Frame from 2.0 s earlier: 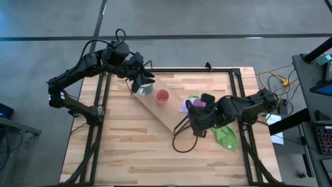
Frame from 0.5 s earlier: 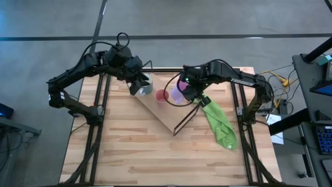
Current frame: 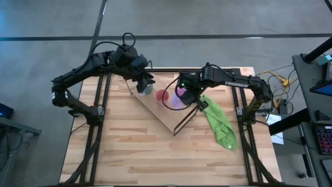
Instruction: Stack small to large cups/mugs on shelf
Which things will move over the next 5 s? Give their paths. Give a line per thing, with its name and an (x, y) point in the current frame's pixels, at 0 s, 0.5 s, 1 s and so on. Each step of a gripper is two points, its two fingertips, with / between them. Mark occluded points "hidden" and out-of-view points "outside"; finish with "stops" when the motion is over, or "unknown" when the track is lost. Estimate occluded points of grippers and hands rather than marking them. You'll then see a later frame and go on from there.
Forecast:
purple mug: (179, 97) (179, 101) (179, 105) (179, 106) (179, 108) (179, 108) (179, 108) (179, 108) (179, 111) stops
robot's right gripper: (187, 101)/(187, 101) (185, 105)/(185, 105) (185, 109)/(185, 109) (184, 109)/(184, 109) (184, 111)/(184, 111) (183, 111)/(183, 111) (183, 111)/(183, 111) (181, 111)/(180, 110) (182, 113)/(181, 113) (182, 116)/(182, 116) (183, 116)/(183, 116)

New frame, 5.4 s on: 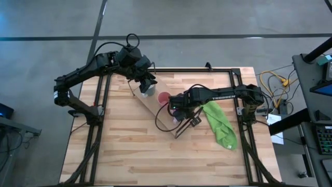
robot's left gripper: (155, 78)/(157, 82) (158, 77)/(160, 81) (175, 76)/(176, 80) (189, 75)/(188, 79) (167, 44)/(169, 49) (155, 47)/(158, 52) (150, 60)/(151, 65) (145, 62)/(146, 67) (144, 64)/(145, 69) (144, 64)/(146, 69) (147, 61)/(148, 66)
robot's right gripper: (183, 115)/(183, 114) (182, 113)/(181, 113) (183, 113)/(182, 113) (186, 110)/(186, 109) (184, 106)/(184, 106) (179, 100)/(179, 99) (187, 103)/(187, 102) (194, 107)/(194, 106) (208, 113)/(208, 112) (209, 111)/(209, 110) (200, 106)/(200, 105)

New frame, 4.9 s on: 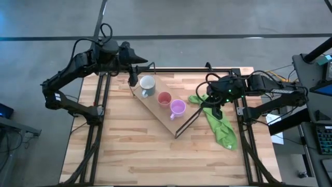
robot's left gripper: (147, 61)/(149, 66) (141, 63)/(143, 68) (135, 69)/(136, 73) (135, 78)/(136, 82) (133, 86)/(134, 90) (130, 89)/(130, 93) (128, 94)/(129, 97) (132, 97)/(132, 100) (134, 100)/(135, 103) (133, 101)/(133, 104) (134, 103)/(134, 106)
robot's right gripper: (201, 106)/(201, 105) (201, 105)/(201, 104) (207, 101)/(207, 100) (206, 107)/(205, 106) (209, 107)/(209, 106) (213, 104)/(212, 104) (212, 105)/(212, 104) (211, 105)/(211, 105) (210, 105)/(210, 104) (209, 107)/(209, 107) (208, 108)/(208, 108)

